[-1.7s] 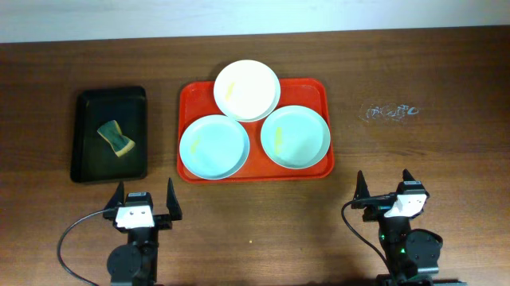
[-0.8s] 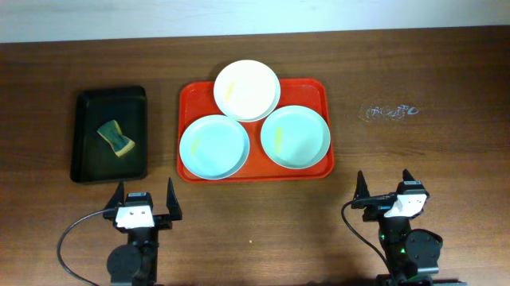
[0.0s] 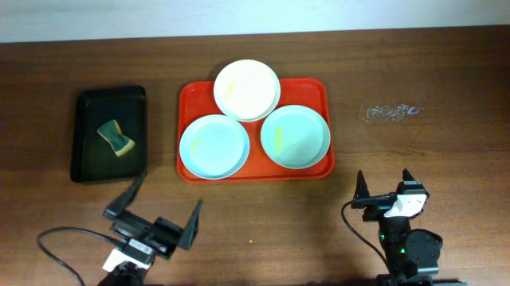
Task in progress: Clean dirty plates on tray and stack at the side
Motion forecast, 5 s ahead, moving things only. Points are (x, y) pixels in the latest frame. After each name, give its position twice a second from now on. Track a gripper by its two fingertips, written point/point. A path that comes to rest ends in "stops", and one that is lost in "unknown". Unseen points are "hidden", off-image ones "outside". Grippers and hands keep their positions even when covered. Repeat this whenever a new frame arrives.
green and yellow sponge: (116, 138) (116, 138) (116, 138) (116, 139) (116, 139) (115, 140) (106, 126) (104, 108) (141, 91) (194, 131) (215, 147)
robot's left gripper: (147, 171)/(199, 197) (95, 88)/(135, 75) (93, 141)/(115, 122) (110, 134)/(110, 134) (122, 143)/(122, 143) (120, 148)/(123, 146) (106, 148)/(125, 133) (82, 98)/(82, 98) (135, 93)/(135, 93) (196, 140)/(230, 133) (134, 122)/(172, 106)
robot's right gripper: (360, 172)/(400, 173) (360, 172)/(400, 173) (360, 172)/(400, 173) (360, 172)/(400, 173) (360, 172)/(400, 173) (360, 172)/(400, 173) (360, 172)/(400, 173) (360, 172)/(400, 173) (360, 172)/(400, 173) (360, 172)/(400, 173) (366, 185)/(397, 157)

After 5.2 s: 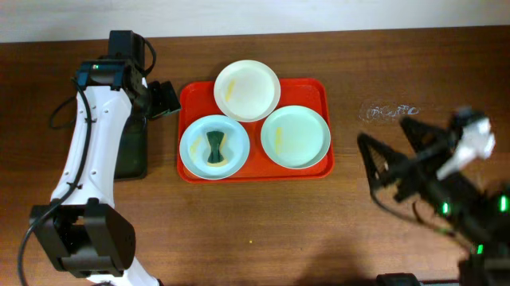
green and yellow sponge: (215, 147) (215, 147) (215, 147) (216, 147) (215, 147) (207, 146) (207, 141) (195, 147) (139, 125) (127, 123) (127, 124)
light blue plate: (214, 147) (214, 147) (215, 147) (216, 147) (216, 147) (216, 147) (216, 147) (213, 147) (227, 119) (249, 128) (266, 100)
robot's left gripper: (134, 123)/(173, 106) (136, 126)/(174, 109) (152, 124)/(180, 112) (212, 135)/(227, 132) (208, 147)/(220, 145) (191, 148)/(191, 148) (188, 145)/(188, 145) (199, 147)/(199, 147) (128, 115)/(128, 115) (124, 125)/(124, 125) (124, 125)/(124, 125)
robot's right gripper: (358, 152)/(395, 140) (246, 133)/(266, 130) (246, 138)/(248, 138) (247, 139)/(247, 139) (247, 139)/(247, 139) (246, 138)/(247, 138) (246, 139)/(246, 138) (245, 139)/(245, 139) (267, 107)/(268, 107) (254, 78)/(254, 78) (307, 78)/(307, 78)

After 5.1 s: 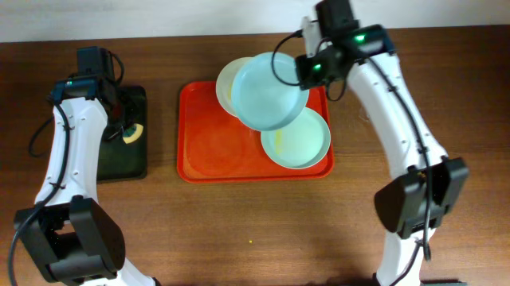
green and yellow sponge: (127, 124) (127, 124) (127, 124) (127, 122) (127, 122) (167, 113) (188, 118) (209, 124) (209, 127) (203, 130) (198, 133)
light blue plate: (269, 91) (324, 98) (378, 106) (375, 112) stops
white plate: (249, 88) (249, 88) (249, 88) (249, 88) (232, 102) (221, 132) (221, 130) (221, 128) (221, 128) stops
robot's left gripper: (124, 125)/(124, 125) (124, 125)/(124, 125) (124, 124)/(124, 124) (124, 123)/(124, 123) (124, 123)/(124, 123) (165, 112)/(165, 112) (190, 120)/(190, 120) (214, 121)/(214, 121) (202, 127)/(202, 127) (187, 133)/(187, 133) (194, 135)/(194, 135)
robot's right gripper: (307, 84)/(307, 84) (281, 82)/(281, 81) (407, 111)/(407, 111) (297, 70)/(326, 76) (260, 102)/(261, 102) (243, 118)/(259, 114) (248, 124)/(259, 123) (254, 126)/(255, 126) stops

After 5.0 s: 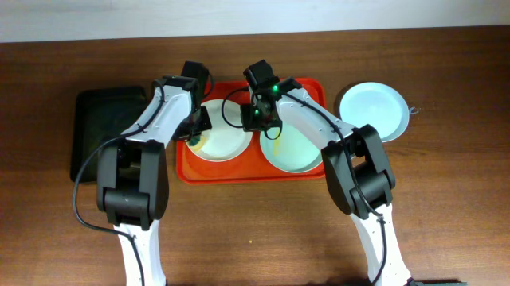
green and yellow sponge: (198, 133) (159, 122) (129, 120) stops
white plate: (218, 130) (226, 116) (241, 95) (277, 100) (346, 107) (374, 111) stops
light green plate: (295, 140) (294, 141) (294, 141) (294, 141) (294, 141) (293, 141) (292, 141) (291, 141) (288, 141) (271, 142) (251, 142)
robot's left gripper: (194, 135)/(194, 135) (133, 121)/(133, 121) (126, 122)/(126, 122) stops
robot's right gripper: (253, 128)/(253, 128) (263, 104)/(263, 104) (246, 71)/(246, 71) (317, 47)/(317, 47) (424, 112)/(426, 113) (322, 119)/(347, 123) (316, 137)/(333, 136) (316, 143)/(329, 142) (315, 141)/(330, 140) (302, 143)/(315, 143) (284, 139)/(298, 139)

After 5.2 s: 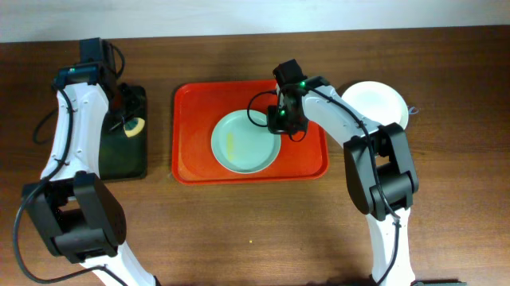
green and yellow sponge: (129, 118) (132, 106) (154, 99) (218, 136) (215, 135) (209, 143) (218, 145) (197, 128) (144, 130) (110, 143) (108, 144)
light green plate: (245, 141) (229, 130) (226, 130) (229, 146) (228, 146) (227, 146) (227, 146) (226, 145) (226, 145) (242, 125) (266, 89)
robot's left gripper: (127, 119)/(127, 119) (115, 138)/(115, 138) (155, 100)/(155, 100) (220, 134)/(220, 134) (200, 142)/(200, 142) (222, 150)/(222, 150) (223, 138)/(223, 138) (191, 135)/(191, 135) (104, 134)/(104, 134) (67, 127)/(98, 97) (52, 118)/(85, 85)
robot's right gripper: (275, 133)/(279, 133) (259, 129)/(260, 129) (258, 128)/(259, 128) (262, 141)/(262, 141) (261, 140)/(261, 140) (261, 140)/(261, 140) (259, 141)/(259, 141) (260, 140)/(260, 140) (260, 140)/(260, 140) (263, 138)/(263, 138) (268, 59)/(268, 59)

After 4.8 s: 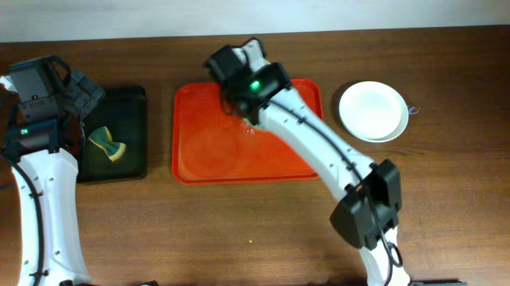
light green plate: (265, 95) (269, 80) (303, 93) (382, 100) (375, 110) stops
robot's left gripper: (52, 118)/(85, 85) (52, 118)/(85, 85) (52, 118)/(85, 85) (52, 118)/(85, 85) (52, 118)/(85, 85) (52, 118)/(85, 85) (52, 119)/(85, 86) (53, 118)/(85, 86) (53, 118)/(85, 86) (53, 118)/(85, 86) (46, 130)/(81, 97)
robot's right gripper: (287, 76)/(287, 76) (273, 61)/(273, 61) (327, 80)/(327, 80) (415, 108)/(415, 108) (397, 118)/(437, 136) (353, 198)/(396, 197) (342, 201)/(381, 185) (349, 178)/(392, 167) (357, 174)/(398, 170) stops

